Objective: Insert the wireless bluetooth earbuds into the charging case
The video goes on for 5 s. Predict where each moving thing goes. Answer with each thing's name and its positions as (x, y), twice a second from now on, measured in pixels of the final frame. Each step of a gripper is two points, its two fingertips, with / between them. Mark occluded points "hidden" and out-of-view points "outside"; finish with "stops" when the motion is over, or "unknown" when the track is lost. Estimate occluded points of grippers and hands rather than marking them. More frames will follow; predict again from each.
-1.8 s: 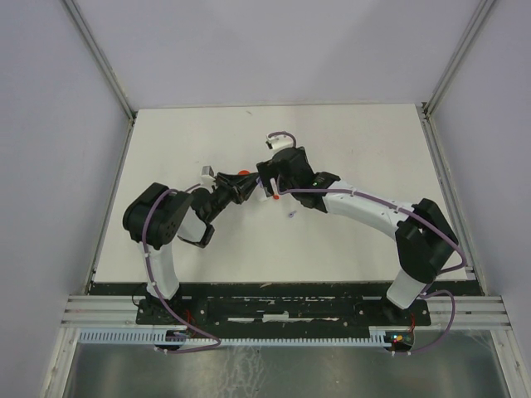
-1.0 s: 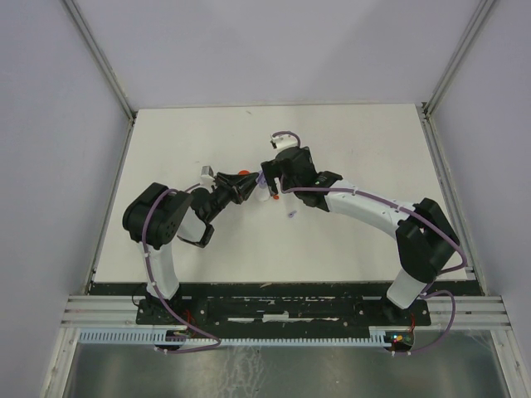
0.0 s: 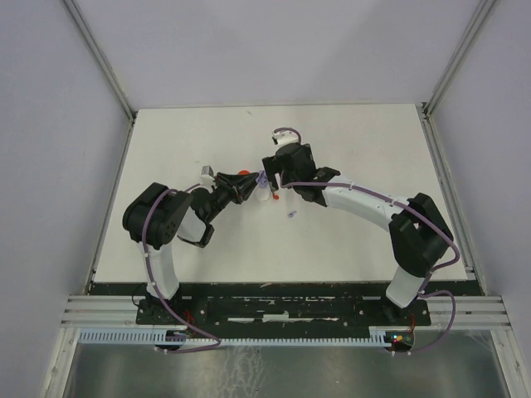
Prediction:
robot's right gripper: (274, 177)/(300, 168) (279, 178)/(305, 170) (294, 206)/(319, 197) (295, 215)/(318, 205) (293, 216)/(317, 206) (289, 214)/(313, 204) (286, 212)/(308, 203) (284, 211)/(299, 205) (285, 210)/(293, 207) (285, 209)/(291, 207) (287, 208)/(289, 207)

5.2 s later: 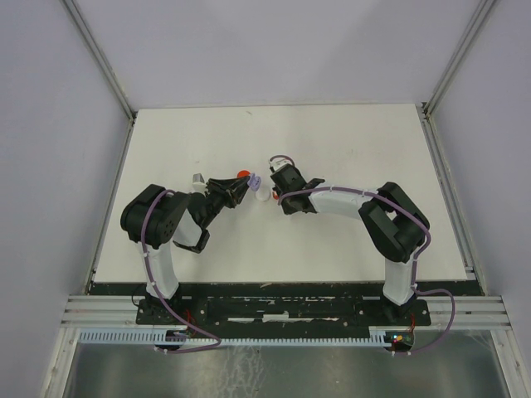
purple charging case: (254, 182) (256, 182) (260, 180) (263, 178) (266, 177) stops
robot's left gripper: (250, 181)/(249, 177) (252, 182)/(251, 178) (257, 180)/(256, 176) (261, 177)/(260, 174) (264, 176)/(263, 172) stops
robot's right gripper: (288, 207)/(291, 206) (289, 174)/(292, 173) (274, 174)/(277, 172) (268, 175)/(270, 173) (265, 175)/(267, 173) (266, 176)/(268, 173) (267, 176)/(269, 174) stops

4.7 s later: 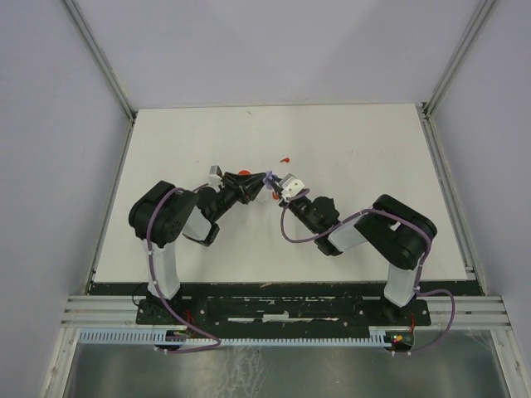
purple charging case: (269, 179) (269, 180) (269, 181) (269, 180) (269, 180) (268, 180) (271, 177) (275, 176) (278, 178) stops
purple earbud: (270, 179) (270, 180) (271, 181) (271, 180) (271, 180) (271, 180) (273, 177) (278, 176) (280, 178) stops
robot's left gripper: (266, 177)/(265, 174) (266, 179)/(264, 175) (266, 179)/(264, 175) (265, 178)/(263, 174) (265, 178)/(263, 174) (264, 178)/(263, 174) (266, 177)/(265, 174) (273, 172)/(272, 169) (274, 176)/(274, 172) stops
robot's right gripper: (269, 178)/(271, 176) (269, 180)/(271, 178) (268, 181)/(271, 178) (266, 183)/(273, 176) (262, 187)/(276, 173) (278, 159)/(304, 149) (290, 180)/(317, 168) (297, 184)/(322, 176) (291, 189)/(315, 181) stops

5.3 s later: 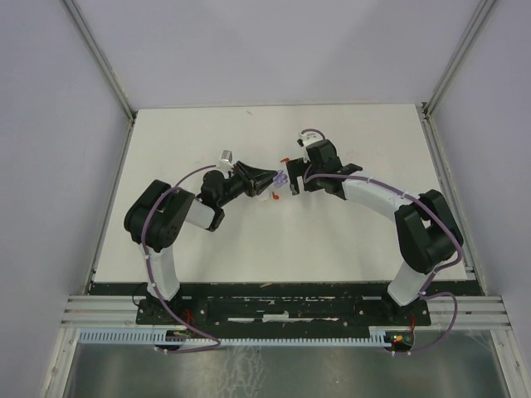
robot's left gripper: (277, 177)/(277, 173) (279, 175)/(279, 171) (279, 172)/(279, 169) (279, 171)/(279, 168) (282, 172)/(282, 169) (284, 171)/(284, 168) (285, 170)/(285, 167) stops
robot's right gripper: (292, 187)/(316, 180) (288, 185)/(312, 178) (285, 187)/(308, 179) (290, 183)/(315, 178) (294, 170)/(316, 171) (287, 168)/(307, 170) (287, 169)/(306, 172) (289, 173)/(307, 178) (287, 174)/(304, 179) (285, 169)/(301, 176) (285, 169)/(301, 175)

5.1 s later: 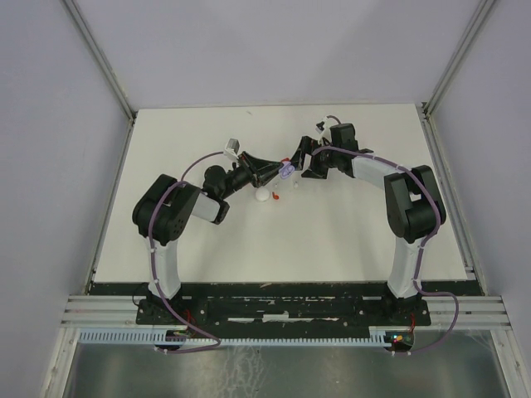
purple charging case: (286, 171) (292, 170) (296, 168) (297, 168) (299, 170) (290, 167) (253, 167) (227, 163) (228, 160) (226, 163) (225, 164)
purple earbud: (288, 172) (294, 171) (297, 168) (299, 169) hidden hidden hidden hidden hidden hidden hidden
robot's left gripper: (283, 167)/(283, 164) (288, 167)/(288, 165) (293, 161)/(293, 159) (294, 163)/(294, 161) (294, 165)/(294, 162) (285, 163)/(285, 160) (244, 168)/(244, 164) (221, 160)/(222, 156) (222, 161)/(224, 157) (218, 166)/(223, 154) (208, 177)/(216, 162)
robot's right gripper: (285, 169)/(301, 175) (286, 168)/(303, 175) (285, 168)/(303, 174) (285, 172)/(303, 177) (286, 177)/(304, 183) (289, 176)/(308, 181) (315, 172)/(339, 175) (318, 172)/(343, 173) (316, 173)/(340, 173) (313, 175)/(337, 175) (307, 177)/(331, 176)

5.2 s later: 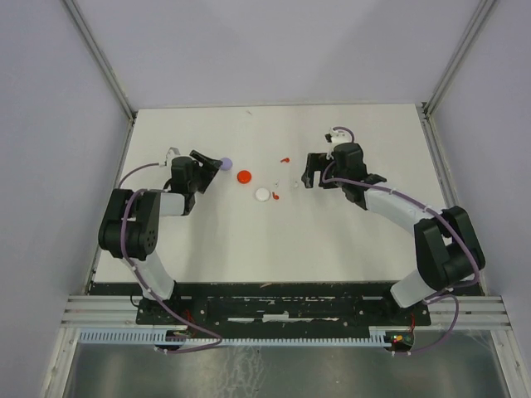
red charging case: (244, 177) (244, 177) (244, 177) (243, 177) (241, 178) (241, 177) (241, 177) hidden hidden (257, 179) (257, 179)
robot's left gripper: (211, 177)/(221, 163) (215, 189)/(224, 177) (203, 179)/(214, 163) (199, 181)/(210, 164) (199, 183)/(209, 167) (199, 184)/(209, 168) (199, 184)/(207, 167) (203, 185)/(210, 169) (227, 185)/(232, 172) (246, 182)/(248, 171) (253, 179)/(254, 171)
robot's right gripper: (302, 178)/(326, 176) (252, 173)/(272, 163) (241, 182)/(259, 172) (232, 190)/(249, 179) (233, 189)/(250, 175) (235, 188)/(250, 173) (235, 185)/(247, 172) (240, 185)/(248, 176) (253, 189)/(263, 180) stops

